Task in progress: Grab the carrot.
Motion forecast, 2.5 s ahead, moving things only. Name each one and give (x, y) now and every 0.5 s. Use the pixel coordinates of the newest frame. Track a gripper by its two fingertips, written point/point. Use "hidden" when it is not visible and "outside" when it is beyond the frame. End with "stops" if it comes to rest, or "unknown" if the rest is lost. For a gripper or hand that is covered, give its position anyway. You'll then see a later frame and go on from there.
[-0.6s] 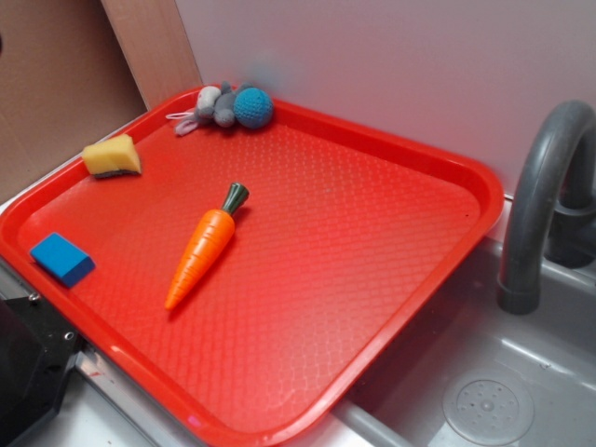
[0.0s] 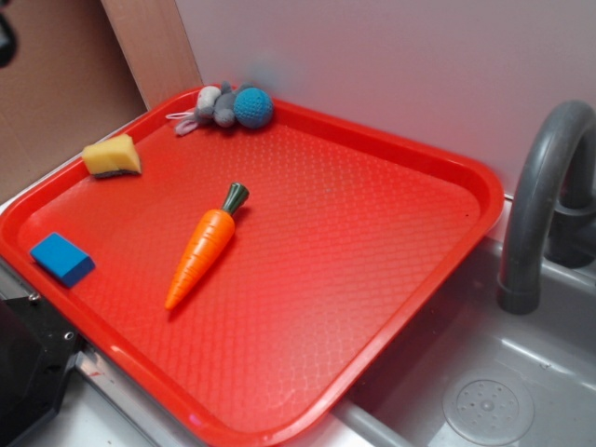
orange toy carrot: (206, 246) (206, 246) (206, 246) (199, 233) (188, 211) (179, 194)
robot's right gripper: outside/(11, 57) (39, 51)/(88, 43) (140, 179)/(195, 197) (207, 232)/(258, 257) (213, 241)/(250, 259) (169, 145)/(206, 159)

